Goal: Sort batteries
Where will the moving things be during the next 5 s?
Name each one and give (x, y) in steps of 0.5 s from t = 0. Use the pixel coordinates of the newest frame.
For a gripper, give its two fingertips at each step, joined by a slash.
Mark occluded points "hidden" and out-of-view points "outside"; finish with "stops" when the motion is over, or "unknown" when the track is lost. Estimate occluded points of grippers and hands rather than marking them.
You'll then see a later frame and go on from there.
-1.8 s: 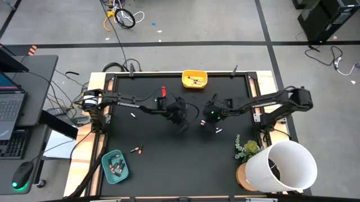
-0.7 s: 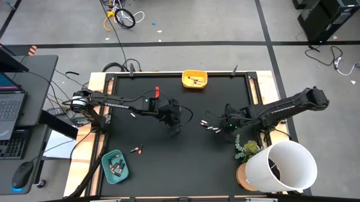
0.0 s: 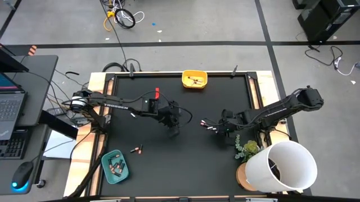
left gripper: (170, 136)/(174, 135) (169, 136)/(173, 135) (168, 135)/(172, 134) (168, 135)/(171, 134) (168, 135)/(171, 134) (168, 135)/(171, 134) (167, 135)/(171, 134) (167, 135)/(171, 134) (174, 129)/(176, 127) (184, 119)/(186, 116) (185, 127)/(187, 125)
right gripper: (214, 132)/(213, 125) (212, 131)/(213, 125) (211, 129)/(212, 125) (210, 129)/(212, 125) (210, 129)/(212, 126) (210, 129)/(212, 125) (211, 128)/(213, 125) (213, 127)/(213, 124) (209, 121)/(210, 118) (202, 111)/(203, 108) (208, 117)/(209, 114)

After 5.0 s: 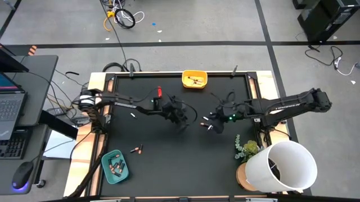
left gripper: (185, 127)/(187, 125) (189, 124)/(191, 122) (189, 123)/(191, 121) (188, 118)/(190, 115) (188, 118)/(190, 116) (188, 118)/(190, 115) (188, 117)/(190, 114) (188, 115)/(190, 113) (188, 114)/(190, 112) (190, 115)/(192, 112) (181, 109)/(182, 106)
right gripper: (208, 117)/(209, 114) (215, 112)/(215, 109) (215, 111)/(213, 106) (216, 112)/(213, 107) (217, 109)/(213, 104) (220, 110)/(217, 104) (224, 110)/(222, 105) (227, 110)/(225, 105) (221, 107)/(220, 104) (208, 95)/(207, 93) (193, 82)/(193, 80)

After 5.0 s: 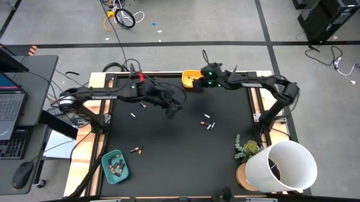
left gripper: (181, 109)/(182, 106) (175, 107)/(176, 105) (175, 105)/(176, 103) (176, 104)/(177, 102) (164, 109)/(166, 103) (144, 119)/(148, 113) (135, 121)/(141, 116) (134, 120)/(141, 115) (132, 120)/(139, 116) (130, 121)/(137, 117) (130, 119)/(136, 115)
right gripper: (193, 82)/(193, 80) (189, 79)/(189, 76) (192, 81)/(192, 77) (196, 88)/(196, 82) (197, 103)/(197, 99) (191, 107)/(191, 104) (188, 109)/(188, 105) stops

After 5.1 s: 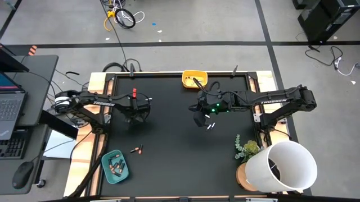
left gripper: (130, 118)/(136, 115) (132, 118)/(135, 116) (152, 112)/(154, 110) (172, 107)/(173, 105) (185, 103)/(186, 100) (189, 99)/(189, 97) (192, 96)/(193, 94) (195, 94)/(195, 92) (197, 95)/(197, 91) (191, 94)/(192, 90) (177, 93)/(178, 88)
right gripper: (188, 109)/(188, 106) (188, 109)/(188, 106) (192, 107)/(192, 103) (195, 104)/(195, 100) (197, 102)/(197, 97) (196, 99)/(196, 94) (194, 96)/(194, 91) (194, 94)/(194, 90) (194, 94)/(194, 90) (193, 91)/(193, 89) (190, 86)/(190, 84)

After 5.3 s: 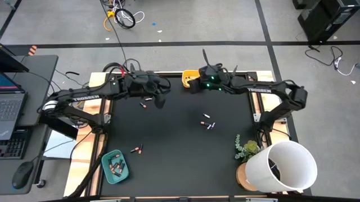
left gripper: (169, 92)/(169, 86) (168, 87)/(168, 83) (164, 80)/(164, 77) (161, 76)/(160, 73) (161, 76)/(160, 73) (163, 78)/(163, 75) (166, 81)/(165, 78) (170, 84)/(170, 81) (177, 86)/(177, 83) (181, 95)/(181, 92) (182, 96)/(183, 93)
right gripper: (188, 83)/(188, 81) (182, 73)/(182, 71) (184, 74)/(184, 72) (187, 79)/(187, 76) (188, 81)/(187, 76) (190, 88)/(189, 83) (192, 95)/(191, 90) (197, 105)/(195, 100) (207, 116)/(205, 112) (206, 124)/(205, 120) (202, 120)/(202, 116)

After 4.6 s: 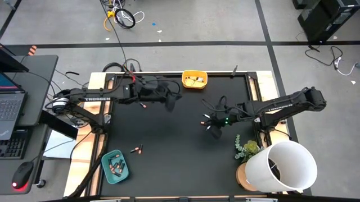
black and silver battery: (206, 116) hidden hidden hidden hidden hidden (206, 116) (206, 116) (206, 116) hidden (197, 108)
left gripper: (182, 97)/(182, 94) (183, 96)/(183, 93) (183, 95)/(183, 92) (184, 94)/(184, 91) (184, 93)/(184, 90) (183, 90)/(183, 87) (182, 89)/(181, 86) (181, 90)/(181, 87) stops
right gripper: (205, 126)/(204, 121) (202, 119)/(201, 115) (198, 114)/(198, 111) (198, 115)/(198, 112) (198, 116)/(198, 113) (204, 119)/(204, 114) (209, 121)/(209, 115) (207, 120)/(209, 114) (205, 119)/(208, 115) (203, 116)/(205, 113) (196, 109)/(199, 107)

